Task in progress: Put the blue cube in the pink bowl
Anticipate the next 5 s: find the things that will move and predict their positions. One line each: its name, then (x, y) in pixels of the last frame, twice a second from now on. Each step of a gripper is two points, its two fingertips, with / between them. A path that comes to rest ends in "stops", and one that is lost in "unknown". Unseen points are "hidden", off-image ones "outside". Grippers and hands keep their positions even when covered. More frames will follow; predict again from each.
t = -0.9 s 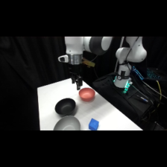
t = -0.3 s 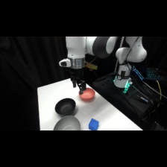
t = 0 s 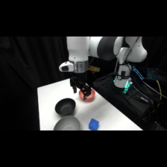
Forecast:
blue cube: (94, 124) (94, 124) (94, 124) (94, 124) (94, 124) (94, 124) (94, 124) (91, 124) (88, 122) (88, 115) (87, 104)
gripper: (75, 92)/(84, 99) (77, 102)/(89, 107) (79, 111)/(91, 117) (83, 117)/(94, 125) (87, 119)/(98, 126) (90, 119)/(101, 126) (90, 121)/(102, 128) (88, 123)/(95, 128) (85, 121)/(90, 125) (85, 113)/(91, 117) (84, 102)/(88, 106)

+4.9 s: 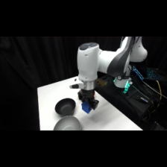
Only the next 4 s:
blue cube: (87, 107) (87, 95) (86, 88) (85, 84) (85, 88) (86, 93) (87, 95) stops
gripper: (84, 105)/(89, 109) (85, 94)/(89, 97) (85, 85)/(87, 87) (84, 82)/(85, 85) (83, 87)/(84, 90) (84, 89)/(85, 93) (82, 86)/(84, 91) (81, 78)/(82, 82) (78, 69)/(79, 73)

